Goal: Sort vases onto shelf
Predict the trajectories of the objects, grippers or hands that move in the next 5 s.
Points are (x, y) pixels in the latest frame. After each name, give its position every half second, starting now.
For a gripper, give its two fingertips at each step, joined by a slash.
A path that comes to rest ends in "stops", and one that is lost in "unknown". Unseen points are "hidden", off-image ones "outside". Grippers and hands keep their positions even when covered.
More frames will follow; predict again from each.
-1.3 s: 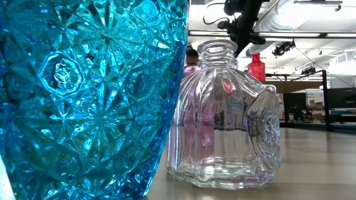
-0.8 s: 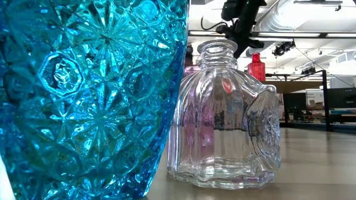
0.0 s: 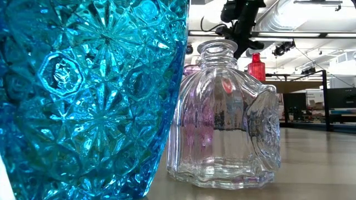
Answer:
robot's right gripper: (232, 62)/(233, 62) (231, 62)/(232, 62) (230, 64)/(231, 64) (230, 64)/(231, 64) (230, 64)/(232, 65) (229, 64)/(232, 65) (229, 63)/(232, 65) (229, 62)/(233, 64) (230, 54)/(235, 56) (232, 33)/(236, 36) (231, 10)/(234, 13)

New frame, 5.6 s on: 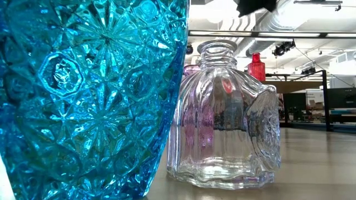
robot's left gripper: (89, 38)/(89, 38) (89, 39)/(89, 39) (89, 39)/(89, 38) (89, 38)/(89, 38) (89, 38)/(89, 38) (89, 38)/(89, 38) (89, 39)/(89, 39) (89, 39)/(89, 39) (92, 33)/(92, 33) (91, 6)/(91, 6) (106, 20)/(106, 20)
robot's right gripper: (237, 12)/(238, 17) (253, 22)/(252, 27) (260, 39)/(258, 44) (270, 35)/(266, 39) (279, 39)/(275, 43) (283, 52)/(278, 56) (285, 64)/(281, 69) stops

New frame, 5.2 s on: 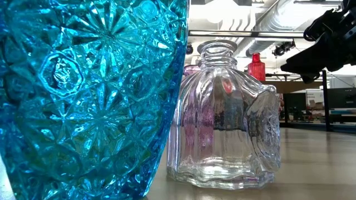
robot's left gripper: (114, 23)/(114, 23) (133, 33)/(133, 33) (139, 54)/(139, 54) (134, 62)/(135, 62) (126, 66)/(129, 65) (127, 71)/(130, 69) (127, 75)/(130, 74) (126, 76)/(129, 75) (129, 79)/(132, 78) stops

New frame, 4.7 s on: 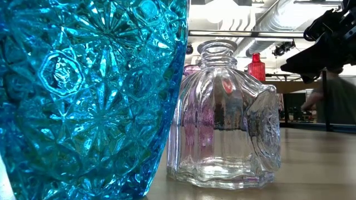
robot's left gripper: (129, 79)/(130, 79) (128, 78)/(128, 78) (128, 77)/(128, 77) (128, 76)/(129, 76) (130, 69)/(131, 69) (132, 61)/(132, 61) (135, 50)/(135, 50) (141, 39)/(141, 38) (147, 27)/(147, 27) (156, 18)/(156, 17) (167, 11)/(168, 11)

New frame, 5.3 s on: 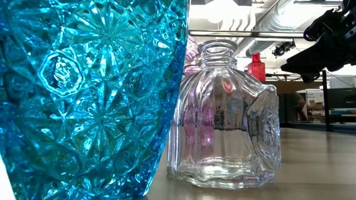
pink glass vase: (186, 48) (189, 52) (190, 54) (190, 56) (191, 58) (192, 58) (193, 59) stops
robot's left gripper: (176, 16)/(176, 16) (189, 29)/(189, 29) (192, 31)/(192, 31) (190, 34)/(190, 34) (189, 35)/(189, 35) (191, 38)/(191, 38) (191, 38)/(191, 39) (191, 39)/(191, 39) stops

